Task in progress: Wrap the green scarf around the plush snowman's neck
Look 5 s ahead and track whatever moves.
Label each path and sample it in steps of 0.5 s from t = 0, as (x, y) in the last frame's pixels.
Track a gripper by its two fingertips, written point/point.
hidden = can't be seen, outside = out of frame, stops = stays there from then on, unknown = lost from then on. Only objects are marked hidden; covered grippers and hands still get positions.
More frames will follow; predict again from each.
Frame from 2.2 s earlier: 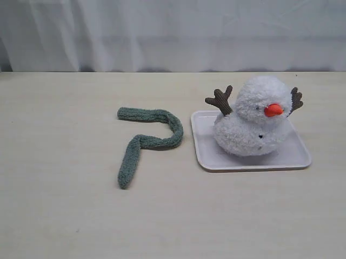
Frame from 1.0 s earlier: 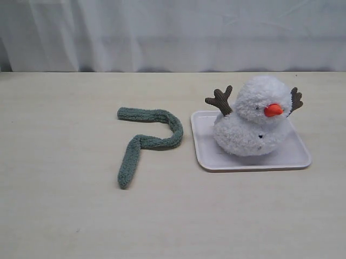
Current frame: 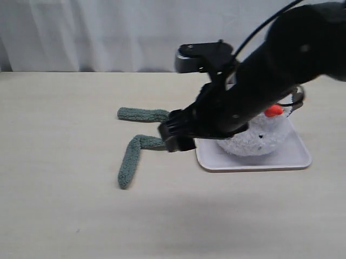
green scarf: (149, 141) (149, 141) (149, 141) (150, 141) (152, 110) (169, 80) (242, 76) (261, 68) (244, 75) (224, 71) (227, 67)
robot's right gripper: (170, 144)/(207, 134) (119, 161)/(153, 152) (110, 164)/(141, 157) (128, 164)/(140, 160) (144, 148)/(145, 146) (174, 28)/(177, 25) outside outside (247, 25)/(250, 23) (227, 2)/(229, 0) (245, 23)/(248, 21)

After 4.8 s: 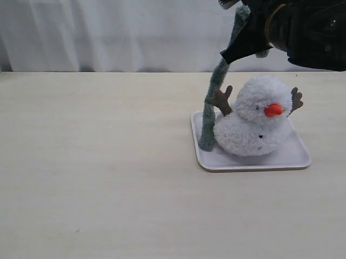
green scarf: (226, 69) (228, 63) (230, 58) (247, 64) (256, 87) (234, 79) (225, 84) (231, 73) (250, 73) (251, 90) (255, 101)
robot's right gripper: (251, 24)/(253, 22) outside outside outside (269, 28)/(272, 25) (243, 12)/(245, 10) (259, 31)/(261, 29) (261, 7)/(264, 5) (281, 7)/(284, 5) (284, 45)/(286, 43) (300, 84)/(303, 83)

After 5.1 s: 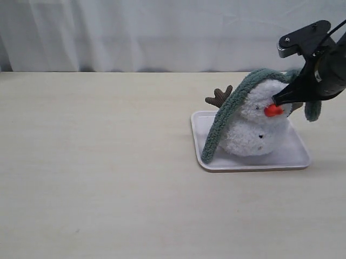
green scarf: (256, 103) (257, 106) (254, 111) (249, 110) (252, 109) stops
robot's right gripper: (307, 92)/(309, 91) (301, 115)/(304, 115) (291, 135)/(293, 135) (279, 150)/(299, 141) (283, 128)/(313, 116) (260, 84)/(281, 74) (274, 74)/(291, 53) (269, 84)/(280, 69) (269, 68)/(270, 66) (266, 74)/(268, 72) (273, 48)/(275, 47)

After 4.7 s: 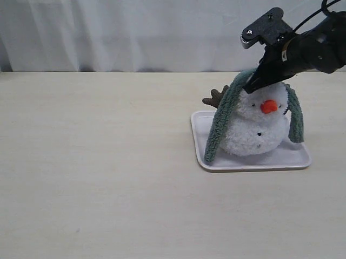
green scarf: (252, 108) (252, 108) (252, 111) (253, 114) (254, 117) (254, 115) (254, 114) stops
robot's right gripper: (264, 70)/(266, 69) (268, 56)/(276, 52) (248, 83)/(258, 80) (237, 86)/(246, 84) (235, 92)/(244, 89) (212, 79)/(225, 75) (204, 119)/(226, 108) (203, 157)/(229, 150) (195, 157)/(219, 153) (198, 157)/(221, 155) (195, 154)/(218, 153)

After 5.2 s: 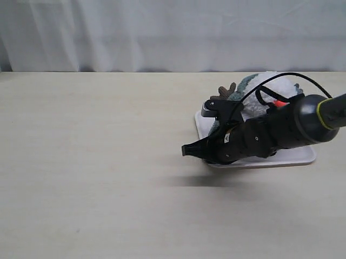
green scarf: (256, 112) (261, 114) (266, 116) (269, 117) (270, 118) (269, 119) (269, 120) (269, 120) (269, 120) (269, 120) (263, 118)
robot's right gripper: (204, 155)/(210, 155) (238, 170)/(241, 169) (265, 179)/(267, 178) (289, 175)/(291, 174) (293, 179)/(300, 171) (305, 187)/(327, 165) (322, 140)/outside (317, 125)/(342, 119) (308, 131)/(330, 123) (303, 128)/(325, 120) (291, 116)/(313, 108)

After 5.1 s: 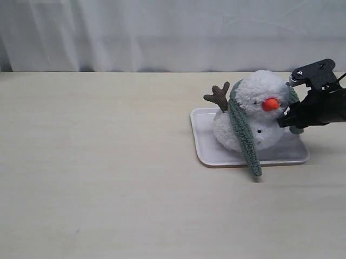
green scarf: (261, 118) (261, 118) (261, 122) (261, 128) (260, 131) (258, 132) (256, 133) (257, 133) (258, 133) (257, 133) (254, 138)
white plush snowman: (252, 113) (252, 113) (253, 115) (254, 117) (254, 119) (253, 119) (251, 119) (252, 119) (252, 119) (252, 119) (250, 123)
white rectangular tray: (249, 137) (249, 137) (250, 138) (250, 139) (250, 140) (249, 141) (249, 142) (249, 142) (249, 142) (249, 142) (247, 145)
robot's right gripper: (291, 118)/(312, 110) (294, 124)/(296, 123) (284, 129)/(286, 128) (287, 149)/(289, 149) (282, 168)/(284, 168) (272, 172)/(276, 173) (274, 163)/(299, 162) (287, 159)/(314, 156) (280, 143)/(302, 137) (286, 149)/(288, 148) (280, 142)/(282, 142)

